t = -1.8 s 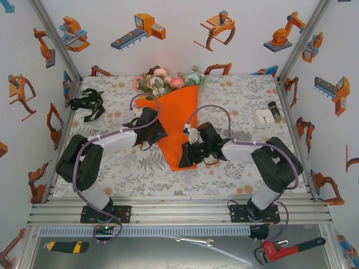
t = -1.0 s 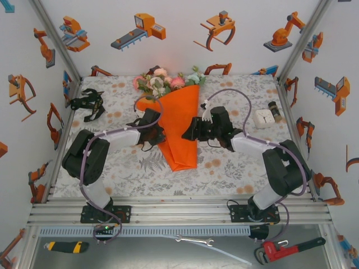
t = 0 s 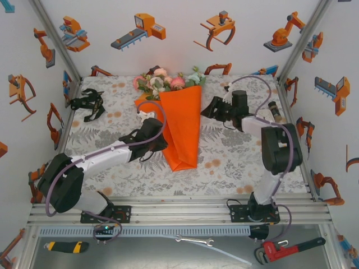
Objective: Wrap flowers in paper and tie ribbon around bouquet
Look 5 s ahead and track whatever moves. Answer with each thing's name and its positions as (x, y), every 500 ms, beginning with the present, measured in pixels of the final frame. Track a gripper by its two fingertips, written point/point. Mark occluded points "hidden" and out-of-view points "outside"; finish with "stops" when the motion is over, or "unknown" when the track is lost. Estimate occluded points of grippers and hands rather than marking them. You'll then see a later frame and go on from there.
orange wrapping paper: (174, 123) (172, 124) (171, 124) (169, 125) (167, 126) stops
robot's left gripper: (162, 135)/(164, 135) (156, 134)/(160, 134) (180, 138)/(183, 138) (181, 149)/(183, 149) (176, 150)/(178, 150) (172, 152)/(175, 152) (168, 153)/(172, 151) (156, 139)/(161, 137) (150, 153)/(153, 151) (148, 152)/(153, 150) (171, 142)/(176, 141)
robot's right gripper: (205, 106)/(212, 108) (186, 116)/(191, 118) (183, 123)/(190, 124) (183, 118)/(190, 119) (188, 116)/(189, 116) (192, 97)/(194, 98) (196, 88)/(199, 90) (183, 100)/(185, 102) (172, 122)/(176, 123) (175, 113)/(179, 114) (183, 118)/(187, 120)

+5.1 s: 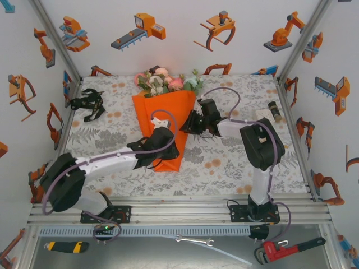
black ribbon: (90, 104) (90, 104) (90, 104) (90, 104) (90, 104) (90, 104) (90, 104) (90, 104) (90, 104) (101, 103) (114, 103)
robot's left gripper: (172, 144)/(177, 144) (167, 152)/(171, 151) (160, 154)/(166, 153) (141, 119)/(147, 116) (134, 115)/(138, 111) (127, 108)/(132, 104) (128, 132)/(134, 129) (101, 112)/(108, 108) (93, 93)/(103, 93) (104, 101)/(104, 101) (125, 58)/(125, 58)
robot's right gripper: (183, 122)/(187, 124) (187, 113)/(191, 116) (191, 97)/(195, 101) (187, 106)/(191, 109) (168, 128)/(173, 130) (166, 142)/(172, 142) (159, 154)/(163, 153) (174, 116)/(182, 115) (196, 116)/(211, 115) (195, 116)/(209, 116) (199, 107)/(212, 105)

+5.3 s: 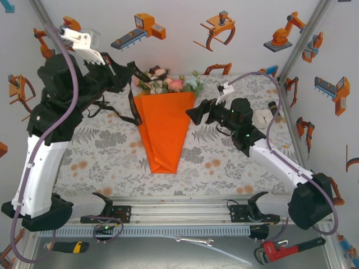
black ribbon: (122, 103) (127, 110) (133, 117) (140, 121) (149, 134) (156, 161) (158, 167) (158, 167) (162, 167) (172, 170) (180, 175)
robot's left gripper: (127, 59)/(127, 59) (148, 80)/(148, 80) (147, 81)/(147, 81) (144, 81)/(144, 81) (161, 97)/(166, 99) (105, 86)/(117, 82) (88, 100)/(97, 93) (94, 95)/(96, 93) (75, 92)/(75, 92) (70, 124)/(70, 124) (68, 133)/(69, 131)
robot's right gripper: (191, 102)/(204, 98) (176, 112)/(186, 103) (156, 134)/(160, 122) (169, 119)/(169, 119) (221, 105)/(221, 105) (263, 117)/(263, 117) (257, 118)/(257, 118) (257, 114)/(257, 114) (280, 119)/(280, 119) (328, 131)/(328, 131) (299, 118)/(309, 134)

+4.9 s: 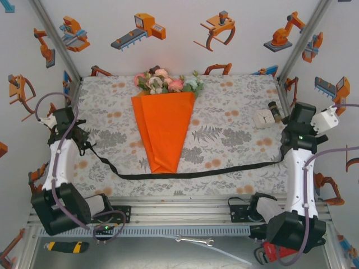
orange wrapping paper: (163, 127) (163, 127) (163, 127) (164, 127) (164, 127) (165, 127) (166, 127) (168, 133) (169, 143) stops
bunch of artificial flowers: (167, 86) (167, 86) (167, 86) (167, 86) (167, 86) (167, 87) (168, 88) (170, 93) (171, 100) stops
robot's left gripper: (73, 135)/(74, 134) (57, 126)/(63, 117) (117, 115)/(127, 108) (135, 131)/(146, 125) (139, 130)/(150, 123) (145, 130)/(148, 127) (150, 125)/(150, 125) (152, 128)/(152, 128) (151, 144)/(154, 142) (145, 140)/(155, 134) (131, 140)/(144, 133)
robot's right gripper: (304, 119)/(314, 136) (258, 116)/(266, 125) (201, 129)/(212, 132) (179, 137)/(191, 138) (178, 133)/(190, 135) (176, 129)/(185, 131) (183, 128)/(183, 128) (187, 135)/(187, 135) (187, 143)/(194, 145) (186, 138)/(199, 141) (191, 131)/(205, 135)

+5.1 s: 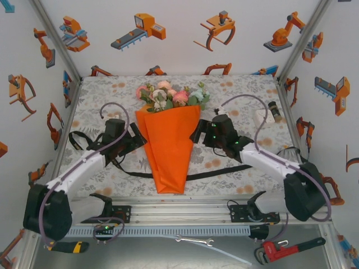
black ribbon: (179, 177) (179, 176) (179, 176) (179, 174) (179, 165) (179, 158) (179, 158) (179, 158) (179, 158) (171, 155) (153, 149)
robot's left gripper: (127, 140)/(140, 133) (91, 161)/(105, 146) (87, 171)/(101, 154) (92, 170)/(105, 154) (106, 154)/(106, 153) (117, 134)/(117, 134) (132, 133)/(133, 133) (96, 137)/(105, 129) (108, 127)/(110, 126) (109, 122)/(109, 122) (100, 133)/(100, 133)
robot's right gripper: (196, 128)/(210, 133) (254, 145)/(264, 158) (252, 148)/(254, 150) (247, 133)/(247, 133) (247, 131)/(247, 131) (253, 109)/(253, 109) (237, 104)/(237, 104) (239, 106)/(239, 106) (239, 108)/(239, 108) (208, 101)/(208, 101) (112, 112)/(123, 111)

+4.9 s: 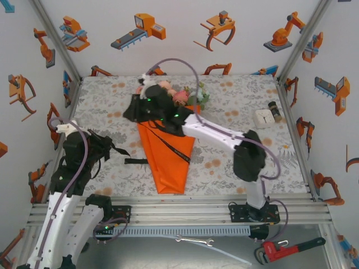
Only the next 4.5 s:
black ribbon: (153, 149) (153, 146) (154, 144) (160, 143) stops
robot's left gripper: (100, 133)/(100, 133) (112, 127)/(112, 127) (170, 88)/(170, 88) (159, 97)/(168, 99) (141, 127)/(149, 129) (156, 138)/(164, 142) (174, 138)/(181, 147) (181, 149)/(181, 149) (183, 136)/(183, 136) (184, 136)/(184, 136)
robot's right gripper: (124, 105)/(131, 104) (133, 102)/(145, 100) (201, 105)/(213, 108) (207, 111)/(219, 113) (183, 108)/(193, 104) (184, 112)/(184, 112) (189, 102)/(189, 102) (189, 105)/(189, 105) (179, 139)/(180, 139) (187, 133)/(193, 132)

